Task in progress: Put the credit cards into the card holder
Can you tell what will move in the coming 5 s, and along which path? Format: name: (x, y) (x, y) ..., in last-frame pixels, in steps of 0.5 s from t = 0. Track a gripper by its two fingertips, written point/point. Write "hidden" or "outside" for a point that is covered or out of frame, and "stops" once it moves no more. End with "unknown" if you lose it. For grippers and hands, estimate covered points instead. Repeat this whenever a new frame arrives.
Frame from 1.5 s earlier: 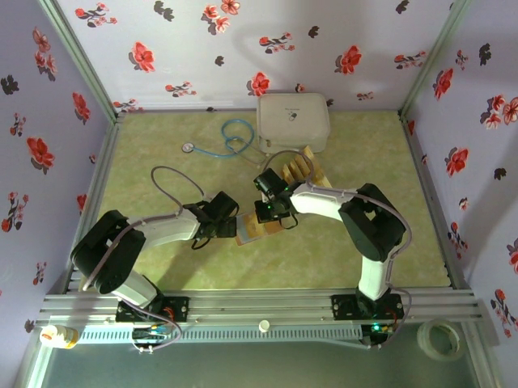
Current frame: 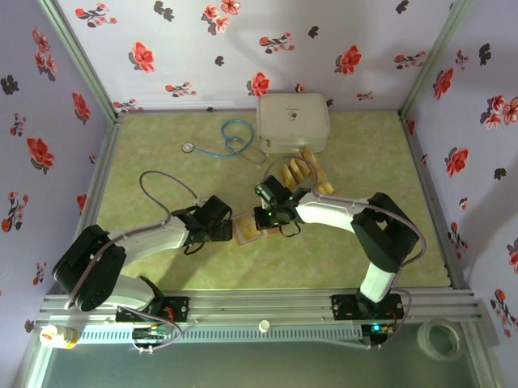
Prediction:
yellow credit card: (250, 227) (248, 228) (245, 228) (243, 229) (242, 229) (242, 229) (241, 229) (241, 229) (240, 230) (240, 230) hidden
robot's left gripper: (197, 229)/(225, 228) (200, 233)/(227, 233) (201, 233)/(228, 233) (201, 233)/(228, 233) (199, 233)/(226, 233) (188, 226)/(217, 223) (206, 219)/(233, 217) (219, 221)/(244, 219) (224, 221)/(249, 219) (226, 219)/(251, 217) (251, 206)/(274, 205)
robot's right gripper: (260, 222)/(260, 222) (262, 226)/(262, 226) (256, 230)/(256, 230) (253, 232)/(253, 232) (253, 231)/(256, 231) (267, 216)/(279, 216) (278, 223)/(293, 223) (278, 222)/(288, 222) (281, 225)/(282, 225) (278, 225)/(279, 225) (275, 223)/(281, 224)

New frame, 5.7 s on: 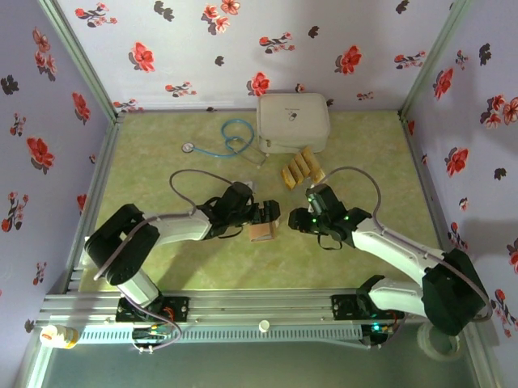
robot's left gripper: (255, 213)/(278, 209) (251, 213)/(276, 209) (235, 196)/(260, 188) (210, 190)/(233, 179) (211, 194)/(234, 184) (219, 196)/(244, 190) (232, 202)/(257, 203) (231, 208)/(256, 211) (227, 209)/(253, 210) stops
robot's right gripper: (292, 220)/(302, 222) (289, 222)/(296, 224) (266, 231)/(268, 231) (234, 226)/(234, 226) (256, 228)/(256, 228) (261, 231)/(261, 231) (260, 232)/(260, 232) (261, 232)/(261, 232) (277, 213)/(285, 214) stops

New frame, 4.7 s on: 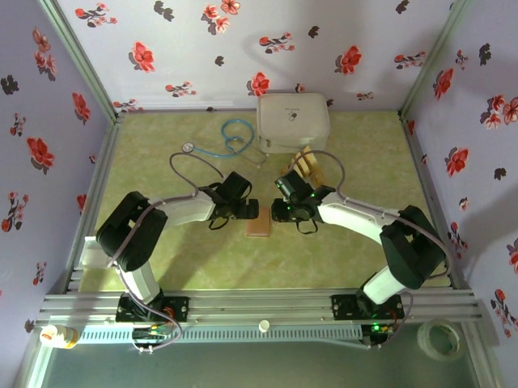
robot's right gripper: (277, 213)/(285, 213) (278, 216)/(283, 216) (279, 215)/(279, 215) (274, 211)/(283, 211) (277, 215)/(279, 215) (271, 212)/(271, 212) (261, 212)/(261, 212) (262, 217)/(262, 217) stops

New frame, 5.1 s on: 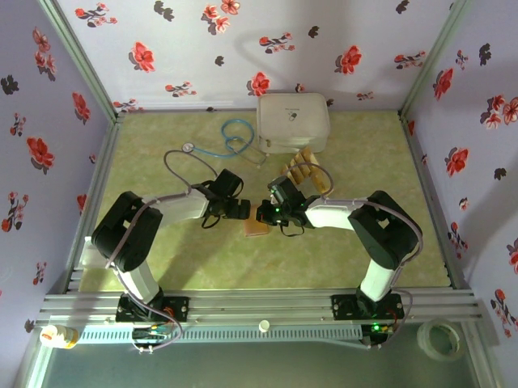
robot's left gripper: (217, 209)/(243, 211) (217, 209)/(243, 211) (217, 209)/(243, 211) (217, 209)/(244, 211) (217, 209)/(244, 211) (217, 209)/(244, 211) (218, 209)/(244, 211) (218, 210)/(244, 211) (217, 208)/(244, 210) (197, 174)/(226, 173) (157, 178)/(189, 176)
robot's right gripper: (258, 217)/(258, 217) (258, 216)/(258, 216) (257, 215)/(257, 215) (256, 218)/(256, 218) (255, 214)/(255, 214) (255, 216)/(255, 216) (256, 216)/(256, 216) (257, 216)/(257, 216) (251, 210)/(259, 214) (252, 175)/(274, 182) (345, 164)/(376, 176)

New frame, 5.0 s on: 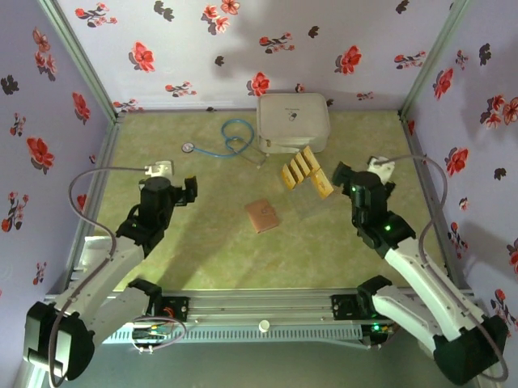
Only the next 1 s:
robot's left gripper: (157, 178)/(188, 176) (134, 188)/(164, 184) (141, 186)/(169, 184)
robot's right gripper: (347, 164)/(377, 177) (377, 177)/(405, 192) (362, 183)/(389, 194)

